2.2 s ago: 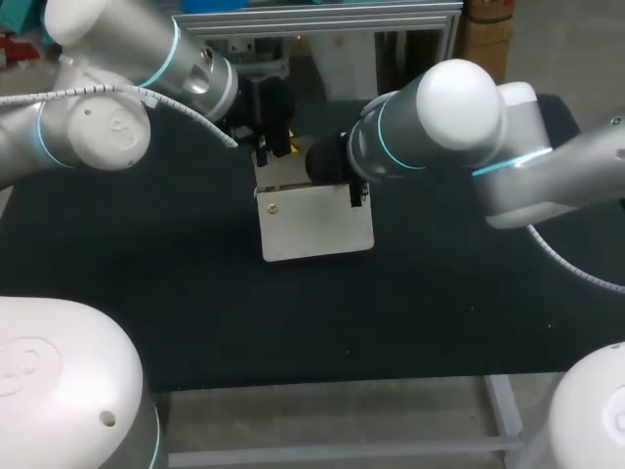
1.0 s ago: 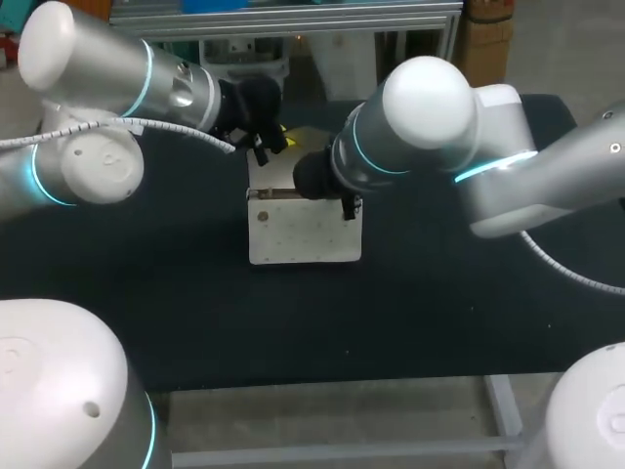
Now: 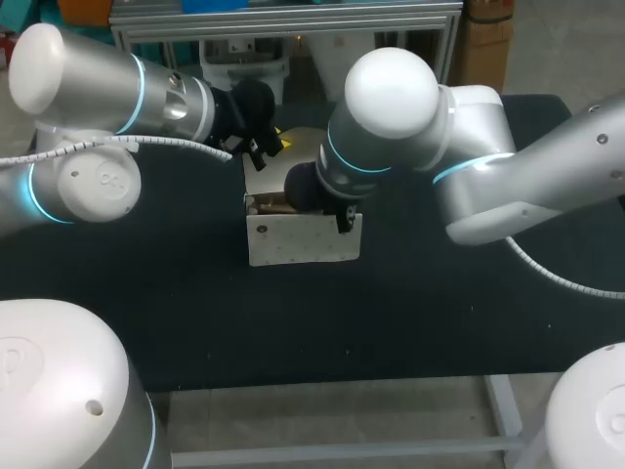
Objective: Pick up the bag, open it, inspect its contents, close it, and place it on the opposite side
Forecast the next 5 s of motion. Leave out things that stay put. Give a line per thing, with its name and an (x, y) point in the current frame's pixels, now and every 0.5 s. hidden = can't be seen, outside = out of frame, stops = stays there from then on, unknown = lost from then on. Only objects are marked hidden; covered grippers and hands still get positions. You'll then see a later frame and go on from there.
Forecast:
robot's right gripper: (326, 203) (327, 203) (324, 208) (322, 208) (322, 208) (322, 207) (322, 207) (321, 200) (324, 181) (338, 167) (351, 173)

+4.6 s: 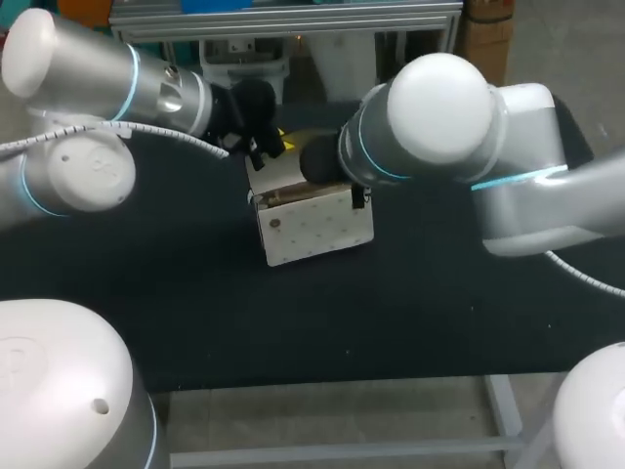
small white flap handbag: (309, 200) (309, 204) (309, 208) (309, 217) (310, 226) (310, 233) stops
robot's left gripper: (285, 142) (292, 143) (290, 154) (291, 172) (298, 185) (301, 193) (301, 193) (303, 194) (302, 195) (304, 197) (309, 213)
robot's right gripper: (341, 166) (352, 175) (351, 188) (351, 206) (349, 225) (348, 234) (347, 237) (352, 239) stops

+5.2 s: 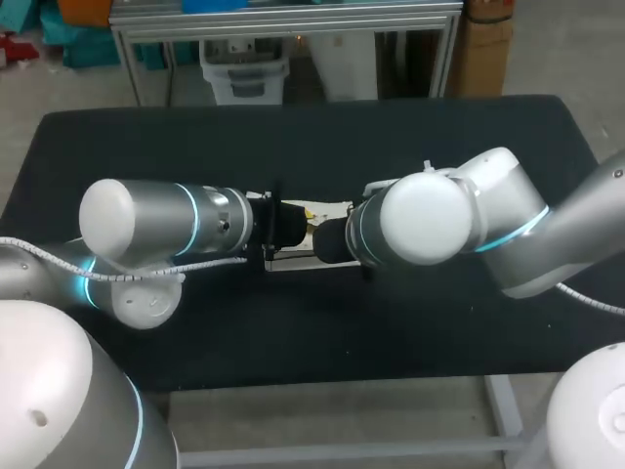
robot's left gripper: (306, 220) (300, 223) (296, 216) (293, 210) (289, 231) (291, 217) (285, 218) (273, 212) (272, 207) (274, 203) (286, 205)

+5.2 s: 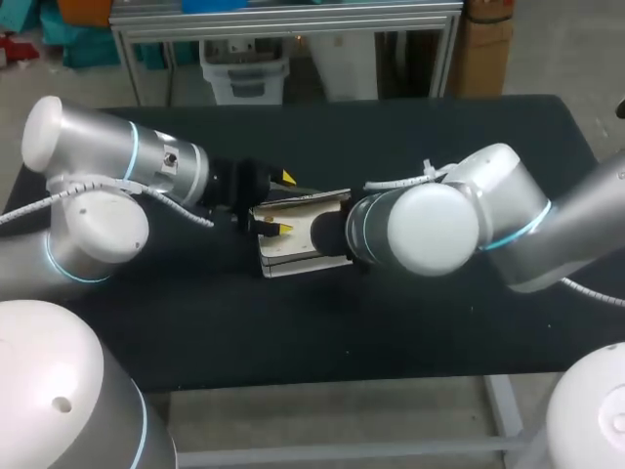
robot's left gripper: (286, 204) (287, 202) (286, 197) (295, 199) (296, 218) (297, 226) (296, 219) (286, 210) (282, 205) (271, 194) (263, 189)
robot's right gripper: (348, 227) (346, 230) (348, 233) (346, 235) (345, 235) (345, 235) (345, 235) (345, 234) (345, 233) (347, 225) (370, 198)

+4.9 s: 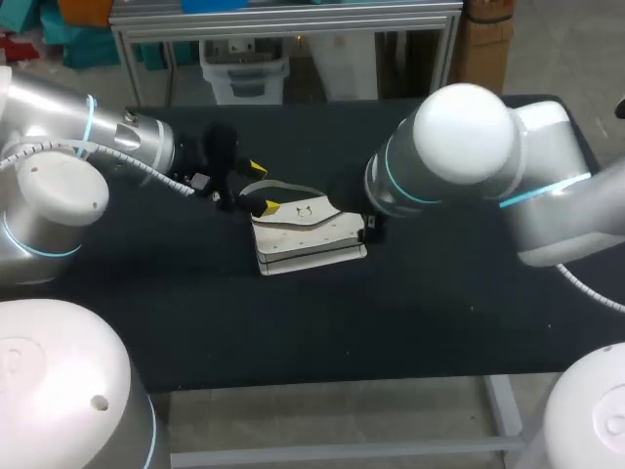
robot's left gripper: (264, 188) (267, 190) (256, 187) (239, 184) (241, 180) (239, 182) (241, 184) (242, 197) (248, 210) (254, 219) (257, 219)
robot's right gripper: (366, 204) (379, 181) (383, 171) (394, 166) (395, 160) (417, 163) (410, 163) (400, 176) (386, 183) (370, 195) (367, 199)

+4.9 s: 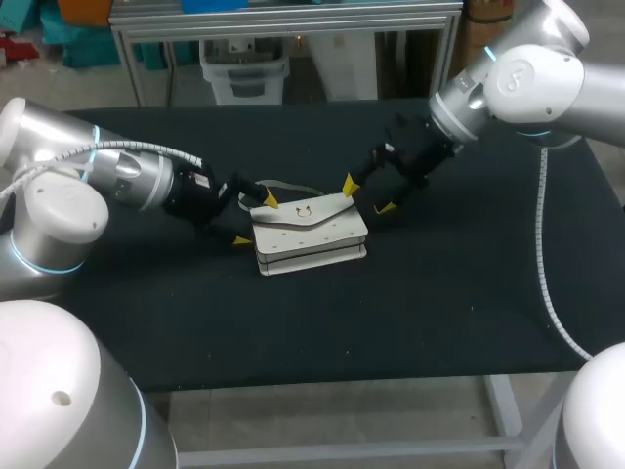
robot's right gripper: (367, 199) (356, 205) (355, 202) (345, 205) (347, 210) (345, 209) (351, 205) stops

